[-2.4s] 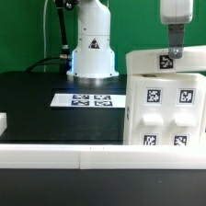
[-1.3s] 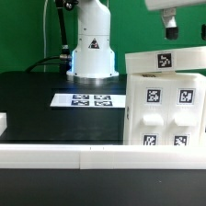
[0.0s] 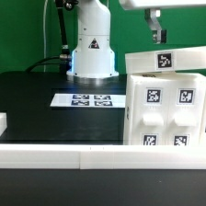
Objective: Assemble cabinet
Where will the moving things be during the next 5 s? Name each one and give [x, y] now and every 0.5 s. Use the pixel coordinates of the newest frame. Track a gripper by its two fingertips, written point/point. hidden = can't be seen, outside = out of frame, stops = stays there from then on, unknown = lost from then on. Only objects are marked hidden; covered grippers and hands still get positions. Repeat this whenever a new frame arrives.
white cabinet top: [168, 60] [168, 60] [168, 60] [168, 60] [168, 60] [171, 60] [176, 61] [175, 62] [176, 62] [175, 63] [171, 64]
white cabinet body with doors: [166, 115] [166, 115] [166, 115] [166, 115] [165, 115] [166, 115] [169, 115] [170, 115] [171, 115] [170, 115] [166, 115]
gripper: [165, 42]/outside [165, 48]/[195, 46] [164, 53]/[186, 51] [164, 59]/[184, 57] [163, 59]/[181, 58] [157, 59]/[187, 58] [154, 59]/[193, 60] [155, 59]/[189, 61] [162, 59]/[181, 61] [172, 59]/[173, 61] [179, 59]/[179, 62]

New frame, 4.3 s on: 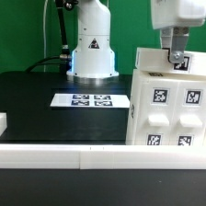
white cabinet top: [177, 62] [172, 64] [171, 64] stops
white cabinet body with doors: [171, 116] [168, 115] [166, 115] stops
gripper: [169, 59]/[175, 61] [179, 59]/[177, 62] [182, 53]/[184, 55] [181, 49]/[191, 49] [173, 48]/outside [165, 49]/outside [158, 47]/outside [161, 52]/[196, 49] [160, 57]/[185, 53] [156, 62]/[183, 58] [159, 61]/[181, 58]

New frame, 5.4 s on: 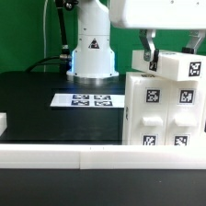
white cabinet top: [170, 65] [172, 65] [174, 65] [175, 65] [175, 65] [173, 66] [171, 66] [169, 67] stops
white cabinet body with doors: [166, 115] [168, 115] [170, 115] [170, 115] [171, 115] [170, 115] [168, 115] [167, 115] stops
gripper: [155, 60]/[185, 59] [154, 59]/[191, 61] [160, 58]/[190, 63] [165, 59]/[183, 63] [174, 59]/[175, 63] [177, 58]/[174, 62] [180, 53]/[179, 58] [181, 46]/[186, 49] [168, 47]/outside [158, 48]/outside [156, 49]/outside

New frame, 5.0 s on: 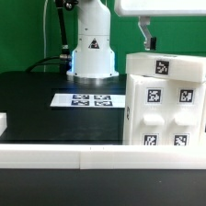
white cabinet top: [169, 67] [169, 67] [169, 67] [169, 67] [169, 67] [170, 66] [173, 67] stops
gripper: [156, 49]/outside [162, 52]/[201, 52] [164, 57]/[185, 55] [162, 63]/[185, 61] [163, 62]/[181, 61] [157, 61]/[186, 62] [153, 60]/[190, 63] [155, 61]/[190, 65] [159, 60]/[184, 65] [166, 60]/[176, 64] [172, 59]/[172, 63]

